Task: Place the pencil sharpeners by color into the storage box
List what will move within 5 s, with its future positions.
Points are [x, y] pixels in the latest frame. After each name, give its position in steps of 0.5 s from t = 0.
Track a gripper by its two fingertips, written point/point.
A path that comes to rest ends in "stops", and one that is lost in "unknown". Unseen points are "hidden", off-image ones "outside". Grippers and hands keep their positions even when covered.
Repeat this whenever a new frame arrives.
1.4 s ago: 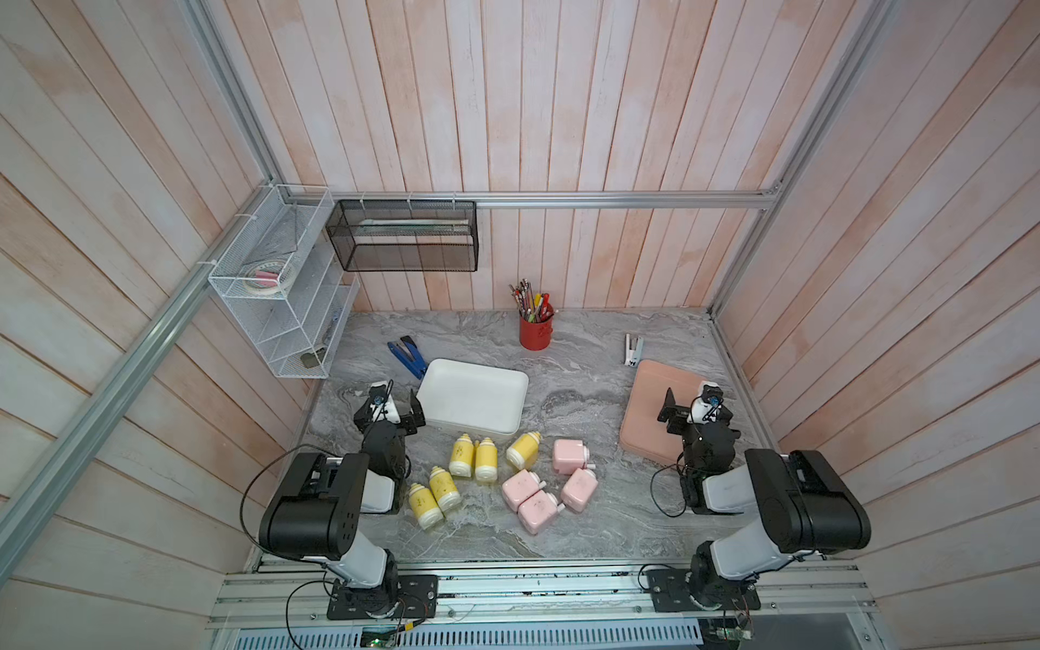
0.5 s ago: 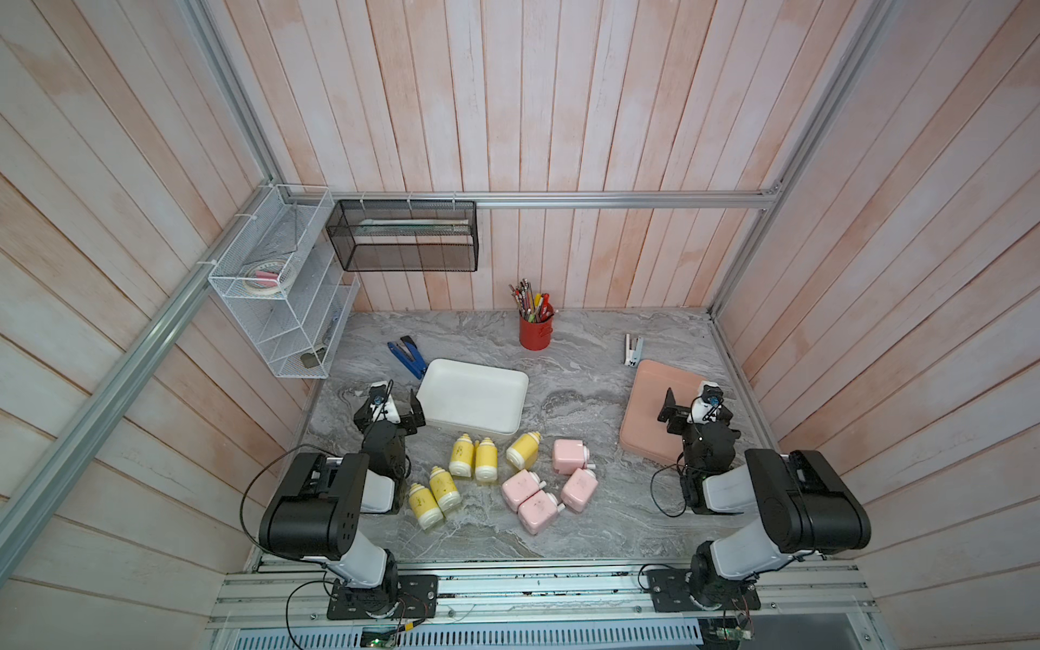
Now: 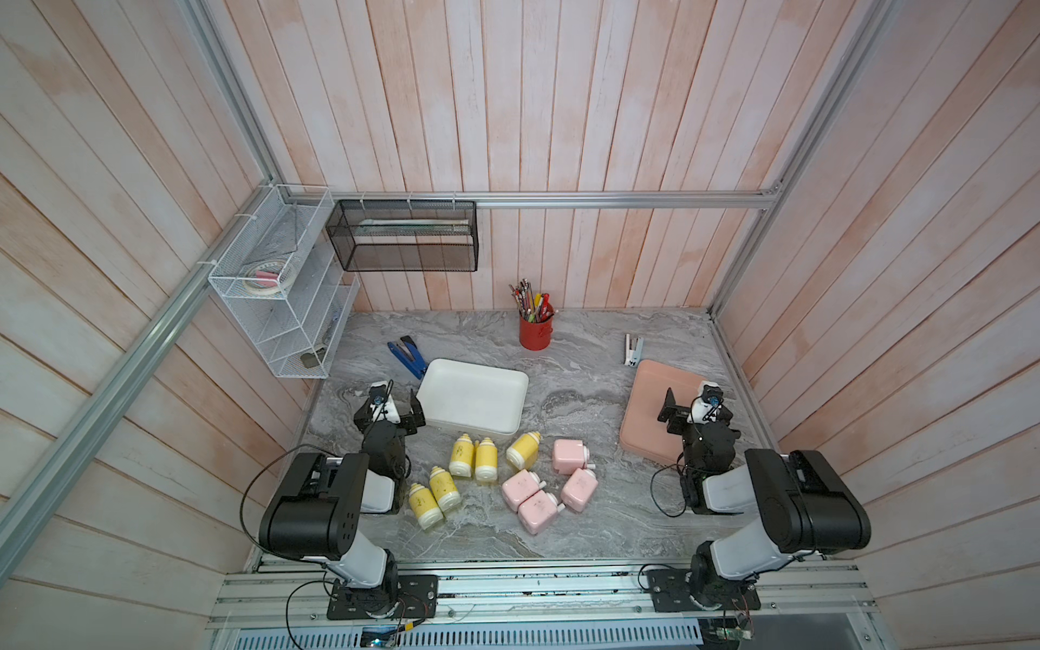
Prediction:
robot's left gripper: [371, 399]/[411, 392] [369, 379]/[410, 372] [383, 358]/[419, 343] [390, 338]/[433, 331] [382, 342]/[428, 338] stops
robot's right gripper: [669, 390]/[710, 397] [677, 384]/[718, 393] [680, 364]/[715, 384] [638, 389]/[660, 397] [622, 411]/[639, 417] [625, 415]/[625, 415] [632, 404]/[632, 404] [640, 382]/[640, 382] [635, 383]/[635, 384] stops

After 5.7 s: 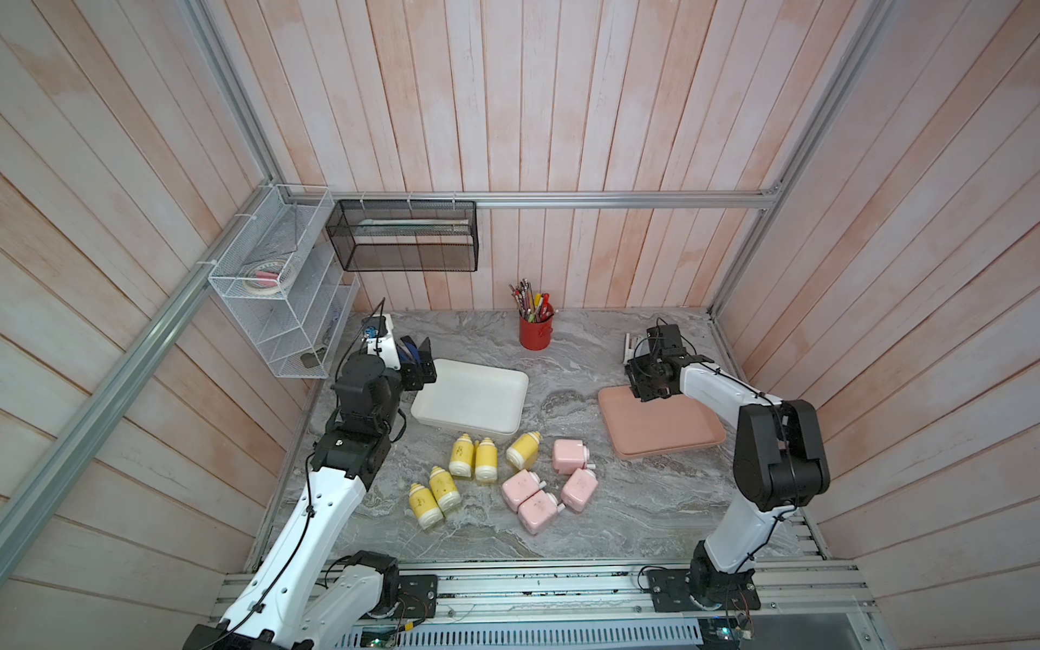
pink pencil sharpener: [579, 489] [579, 489] [579, 489] [579, 489] [579, 490] [581, 492] [586, 494] [591, 495] [603, 486] [622, 458] [641, 430]
robot's left gripper: [381, 343]/[428, 341] [387, 343]/[432, 339] [399, 341]/[443, 339] stops
robot's right gripper: [626, 374]/[630, 386] [606, 403]/[627, 417] [580, 459]/[605, 470] [576, 474]/[605, 488] [568, 478]/[598, 491] [565, 484]/[594, 496] [568, 492]/[595, 503] [572, 496]/[595, 503] [588, 497]/[613, 503] [622, 449]/[647, 453] [633, 428]/[657, 428]

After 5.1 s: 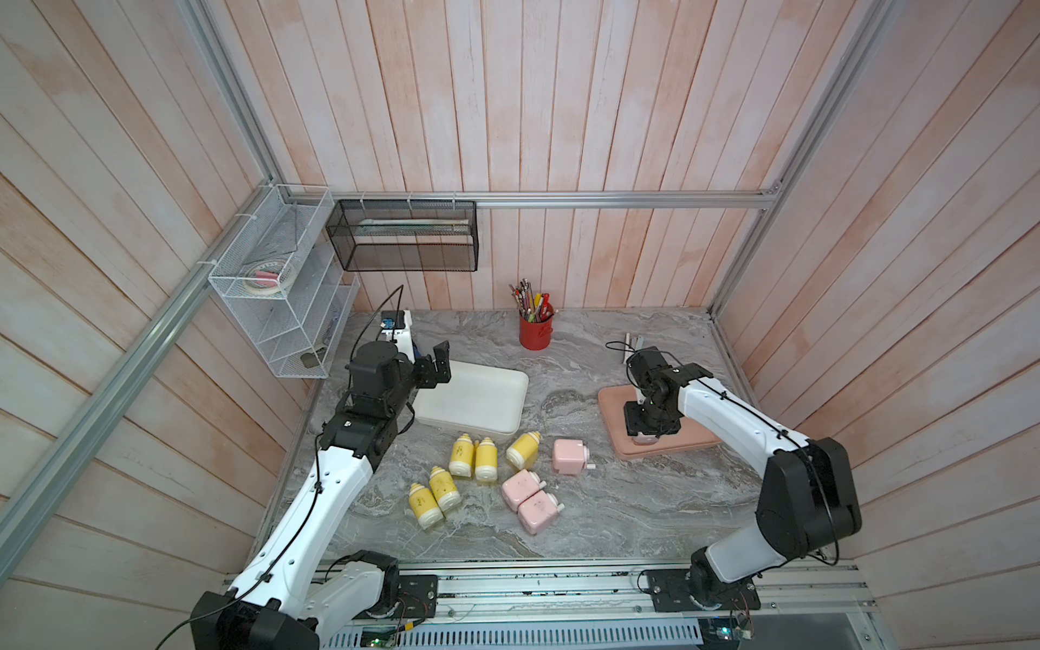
pink pencil sharpener: [645, 424] [635, 428] [631, 431] [629, 433] [627, 434] stops
robot's right gripper: [630, 430]/[653, 429] [620, 435]/[642, 432] [614, 436]/[636, 434] [613, 441]/[634, 440] [610, 443]/[632, 442] stops

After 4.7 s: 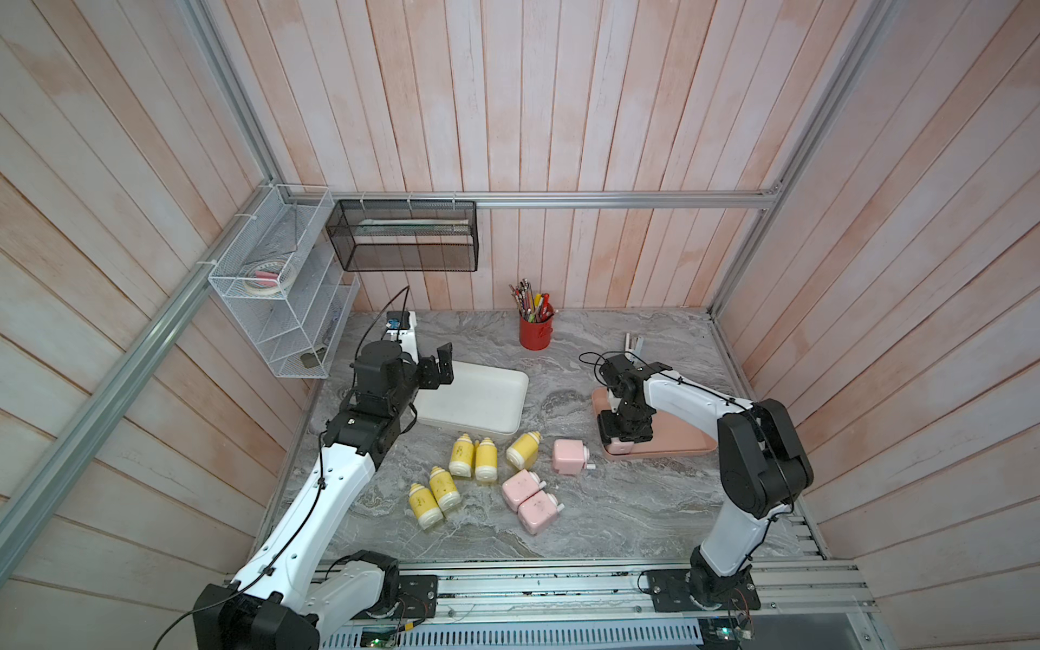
robot's right gripper: [603, 444]/[629, 442] [605, 440]/[630, 438] [600, 438]/[627, 435] [582, 447]/[612, 444] [550, 493]/[582, 499] [530, 493]/[559, 508] [532, 500]/[560, 516] [532, 497]/[558, 513] stops

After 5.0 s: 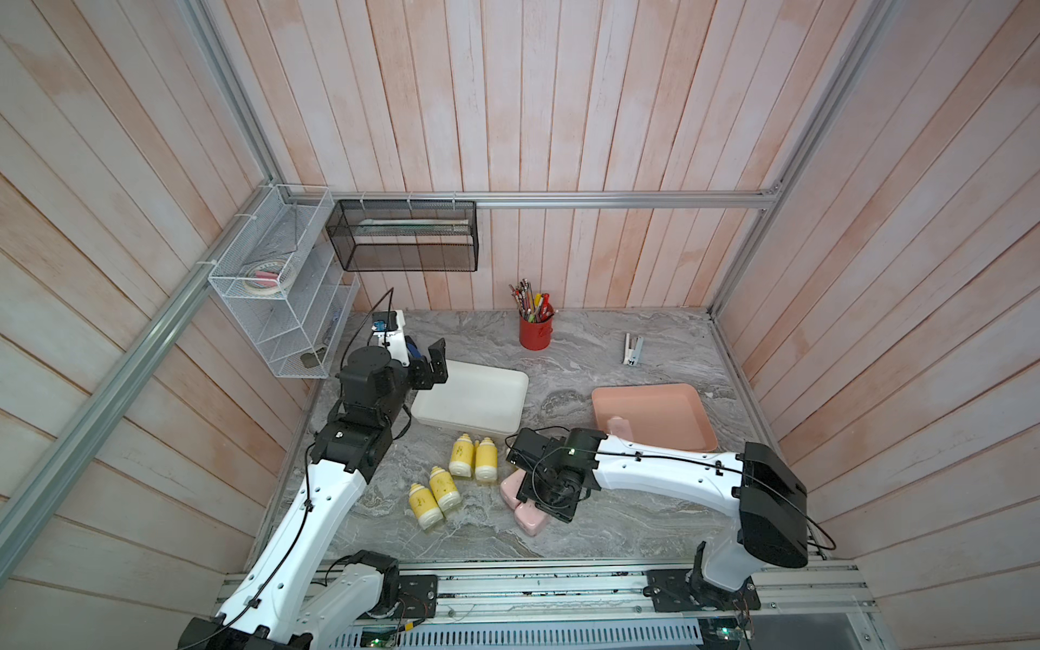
pink pencil sharpener: [535, 512] [533, 513] [552, 513] [571, 509] [574, 507] [571, 504] [573, 504] [595, 479] [645, 427] [672, 402] [673, 405]
robot's left gripper: [398, 343]/[443, 342] [398, 343]/[443, 342] [398, 343]/[443, 342] [398, 343]/[444, 342] [400, 344]/[445, 343] [401, 344]/[446, 343] [402, 344]/[446, 344] [404, 347]/[448, 346] [416, 350]/[459, 352] stops
robot's right gripper: [525, 500]/[552, 513] [521, 503]/[548, 516] [538, 512]/[562, 523] [561, 501]/[585, 508] [560, 505]/[584, 505] [557, 505]/[583, 505] [556, 503]/[580, 502] [567, 483]/[592, 481] [633, 424]/[660, 424] [658, 400]/[685, 398] [659, 403]/[685, 400]

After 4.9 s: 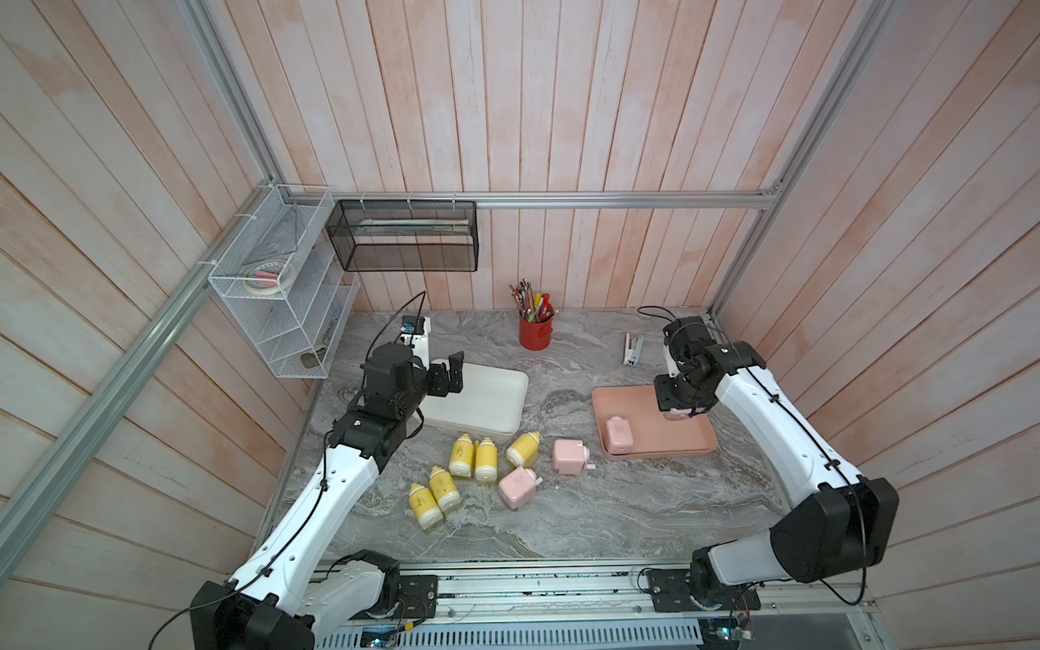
pink pencil sharpener: [674, 403] [662, 415] [651, 426] stops
robot's right gripper: [661, 401]/[687, 399] [646, 421]/[669, 417] [637, 427]/[659, 424] [635, 431]/[656, 429] [631, 434]/[653, 434] [631, 435]/[653, 435] [630, 436]/[654, 436] [631, 435]/[655, 435] [636, 427]/[661, 428] [632, 414]/[661, 418] [597, 404]/[627, 413]

